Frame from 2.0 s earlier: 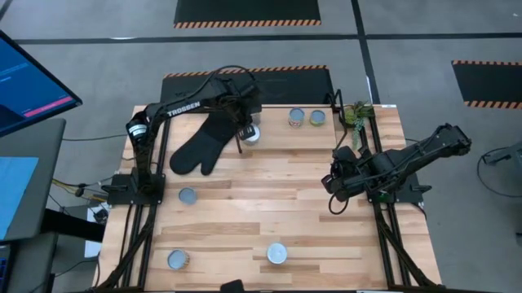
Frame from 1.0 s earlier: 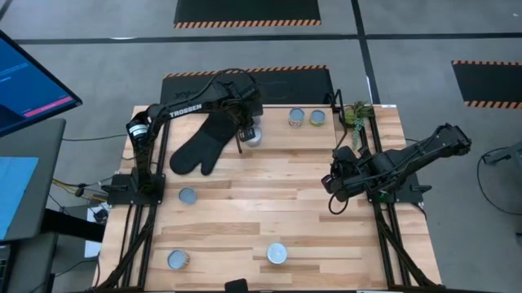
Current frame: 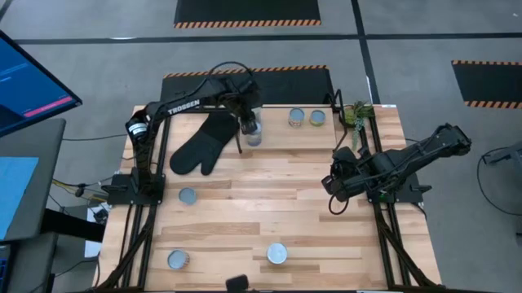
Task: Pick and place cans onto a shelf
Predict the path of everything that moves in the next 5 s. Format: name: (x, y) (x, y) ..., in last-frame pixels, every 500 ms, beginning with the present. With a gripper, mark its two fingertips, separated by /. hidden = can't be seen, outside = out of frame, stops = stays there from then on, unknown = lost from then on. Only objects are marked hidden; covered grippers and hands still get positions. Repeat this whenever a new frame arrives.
small orange-label can: (178, 260) (178, 260) (178, 260) hidden (186, 254) (227, 225) (243, 214) stops
small red-label can: (188, 196) (188, 196) (188, 196) (188, 196) (188, 196) (188, 196) (188, 196) (199, 196) (218, 197) (238, 198) (258, 186)
robot's left gripper: (253, 116)/(254, 120) (241, 177)/(242, 180) (226, 215)/(227, 220) (160, 263)/(162, 268) (154, 279)/(154, 279) (208, 242)/(208, 242) (178, 212)/(178, 212) (175, 197)/(175, 197) (222, 196)/(222, 196) (224, 209)/(224, 209) (254, 186)/(254, 186)
robot's right gripper: (331, 165)/(334, 162) (330, 167)/(333, 165) (306, 206)/(307, 202) (305, 213)/(305, 209) (302, 208)/(303, 204) (302, 209)/(304, 205) (303, 209)/(304, 206) (301, 206)/(303, 202) (301, 204)/(302, 201) (303, 206)/(304, 203) (305, 207)/(307, 203)

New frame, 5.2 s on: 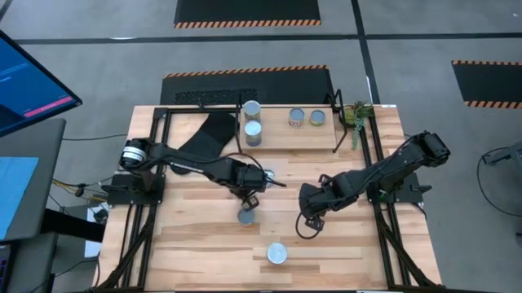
small orange-label can: (245, 216) hidden (274, 200) stops
robot's left gripper: (246, 190)/(246, 190) (233, 224)/(233, 224) (262, 209)/(262, 209) (221, 228)/(221, 228) (211, 242)/(211, 242) (214, 244)/(214, 244) (216, 245)/(216, 245) (219, 242)/(219, 242) stops
robot's right gripper: (310, 209)/(312, 205) (320, 212)/(321, 208) (321, 214)/(323, 210) (301, 236)/(301, 232) (275, 232)/(275, 228) (260, 233)/(260, 229) (278, 235)/(280, 231) (276, 240)/(278, 232) (278, 246)/(281, 233) (277, 250)/(280, 238) (277, 252)/(279, 246)

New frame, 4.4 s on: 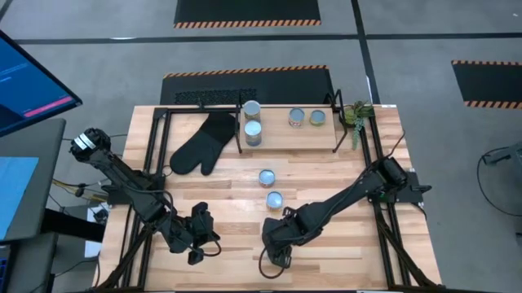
tall green-label can: hidden hidden hidden (276, 184) (279, 142) (280, 123) (278, 120) stops
robot's left gripper: (220, 239)/(220, 239) (219, 238)/(219, 238) (218, 234)/(218, 234) (219, 231)/(219, 231) (224, 221)/(224, 221) (230, 211)/(230, 211) stops
robot's right gripper: (277, 249)/(280, 237) (276, 252)/(279, 244) (281, 242)/(281, 242) (284, 176)/(284, 176) (285, 125)/(285, 125) (282, 111)/(282, 111) (281, 111)/(281, 111) (279, 109)/(281, 107) (280, 107)/(281, 104) (283, 129)/(284, 127) (281, 132)/(281, 132)

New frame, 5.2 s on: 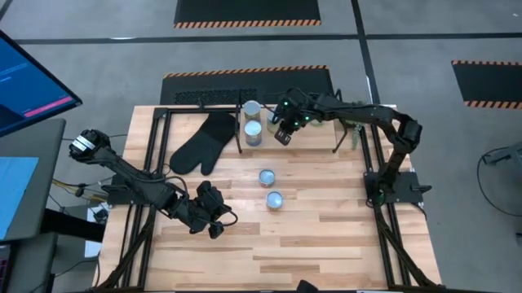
small orange-label can: (274, 200) (274, 200) (274, 200) (274, 200) (274, 200) hidden hidden hidden hidden (290, 139) (291, 139)
robot's right gripper: (278, 130)/(278, 130) (277, 125)/(278, 125) (279, 119)/(279, 118) (277, 143)/(277, 142) (275, 185)/(276, 184) (272, 195)/(274, 190) (274, 198)/(276, 191) (277, 196)/(277, 195) (271, 164)/(271, 164) (286, 134)/(286, 134) (297, 134)/(297, 134)

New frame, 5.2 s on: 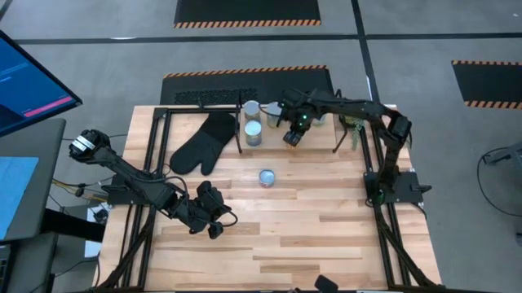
robot's right gripper: (298, 132)/(299, 132) (300, 131)/(302, 129) (301, 127)/(303, 124) (311, 124)/(313, 121) (314, 136)/(316, 134) (310, 134)/(312, 131) (312, 133)/(314, 130) (308, 133)/(310, 131) (310, 137)/(312, 135) (278, 167)/(279, 164) (261, 182)/(262, 179)

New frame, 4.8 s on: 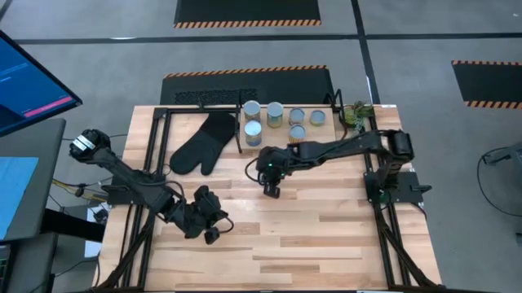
robot's right gripper: (261, 180)/(262, 177) (261, 185)/(262, 179) (265, 191)/(265, 182) (271, 182)/(271, 181) (297, 176)/(297, 176) (317, 158)/(317, 157) (314, 144)/(314, 143) (312, 143)/(312, 142) (313, 141)/(315, 139) (313, 138)/(315, 136) (304, 164)/(306, 162)

